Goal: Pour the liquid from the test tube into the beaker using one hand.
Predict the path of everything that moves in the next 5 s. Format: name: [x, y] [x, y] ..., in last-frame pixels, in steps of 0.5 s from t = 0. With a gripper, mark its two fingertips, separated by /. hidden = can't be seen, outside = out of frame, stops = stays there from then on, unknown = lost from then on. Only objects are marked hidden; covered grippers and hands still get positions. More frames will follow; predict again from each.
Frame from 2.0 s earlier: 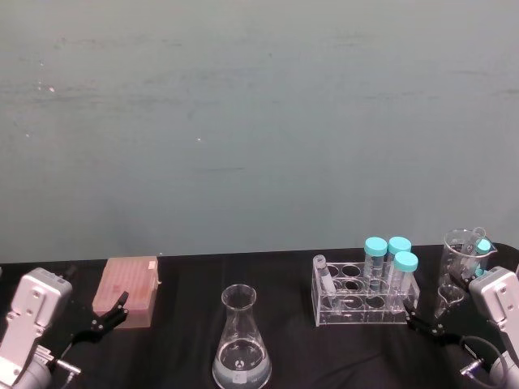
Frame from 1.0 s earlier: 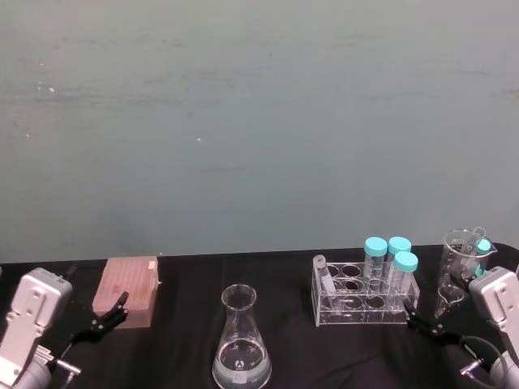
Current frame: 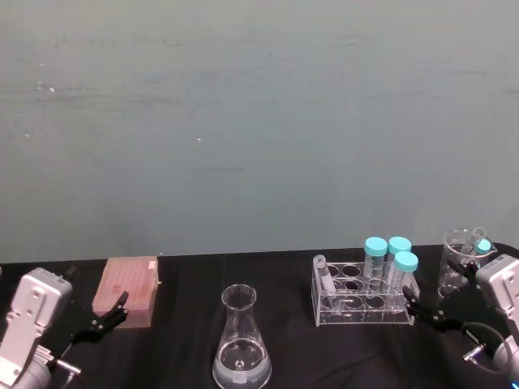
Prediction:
right gripper: [405, 289]/[450, 263] [392, 275]/[435, 242] [367, 263]/[405, 227] [340, 259]/[375, 222] [318, 266]/[350, 228] [310, 276]/[341, 239] [307, 281]/[337, 245] [305, 284]/[334, 248] [305, 286]/[333, 251] stops

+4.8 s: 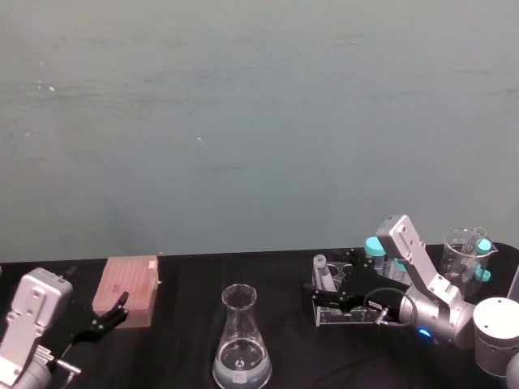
clear plastic test tube: [328, 284] [328, 284] [328, 284] [328, 284] [328, 284] [326, 271] [324, 257] [319, 248] [314, 239] [301, 243] [286, 256]
right gripper: [305, 286]/[332, 252] [305, 286]/[332, 252] [311, 281]/[327, 259] [316, 275]/[325, 265] [316, 275]/[325, 265] [314, 261]/[323, 252] [312, 246]/[322, 237] [306, 236]/[316, 226] [299, 227]/[309, 216] [284, 232]/[294, 221] [268, 247]/[277, 235]

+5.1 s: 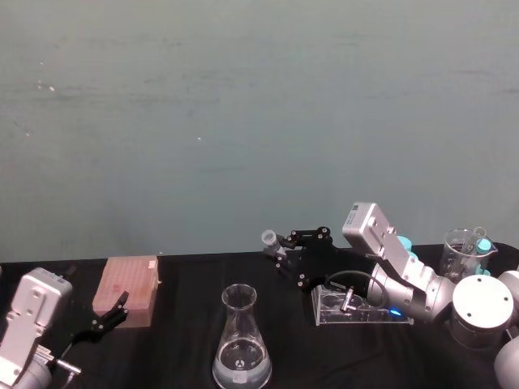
clear plastic test tube: [283, 259] [281, 267] [281, 269] [279, 268] [277, 265] [274, 263] stops
right gripper: [265, 250]/[274, 238] [262, 261]/[270, 248] [260, 265]/[267, 251] [258, 267]/[263, 252] [256, 268]/[260, 253] [255, 270]/[257, 254] [253, 273]/[256, 257] [254, 274]/[256, 258] stops

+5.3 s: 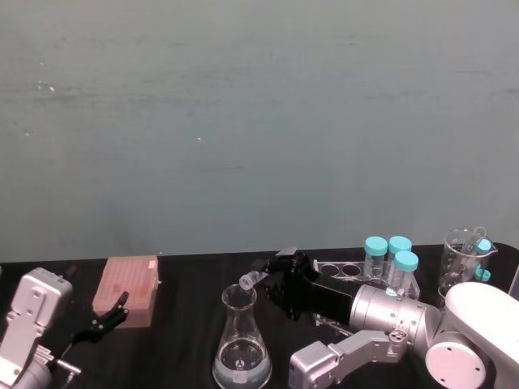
clear plastic test tube: [270, 265] [270, 262] [269, 259] [269, 258] [269, 256] [269, 255] [269, 255] [269, 255] [269, 254] [268, 250] [279, 243]
right gripper: [254, 277]/[253, 264] [254, 275]/[252, 262] [254, 272]/[252, 260] [254, 271]/[251, 259] [255, 270]/[252, 258] [255, 269]/[252, 258] [256, 270]/[252, 259] [257, 270]/[252, 259] [256, 269]/[251, 259] [255, 265]/[251, 254] [263, 249]/[264, 234]

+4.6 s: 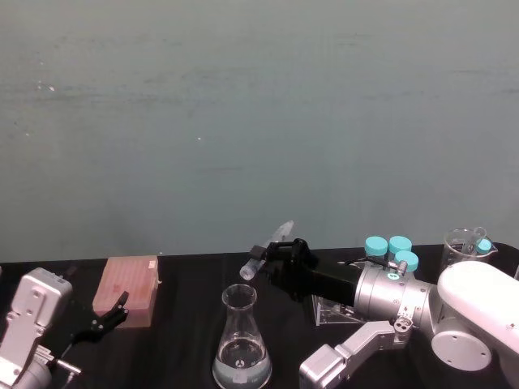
clear plastic test tube: [269, 248] [281, 242] [306, 241] [330, 240] [334, 251] [333, 261] [332, 262] [331, 260] [329, 259] [329, 263] [330, 267]
right gripper: [256, 262]/[252, 250] [264, 246]/[267, 230] [289, 238]/[295, 224] [314, 230]/[324, 218] [318, 240]/[328, 228] [317, 251]/[328, 240] [317, 253]/[328, 242] [317, 249]/[327, 239] [317, 248]/[328, 238] [317, 253]/[327, 243] [317, 258]/[327, 248]

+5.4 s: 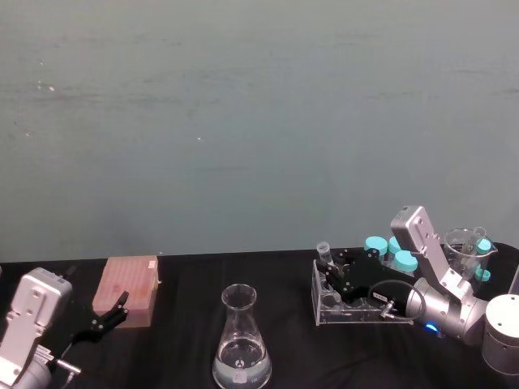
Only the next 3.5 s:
right gripper: [318, 264]/[328, 254] [319, 264]/[329, 253] [315, 268]/[331, 248] [310, 274]/[334, 242] stops

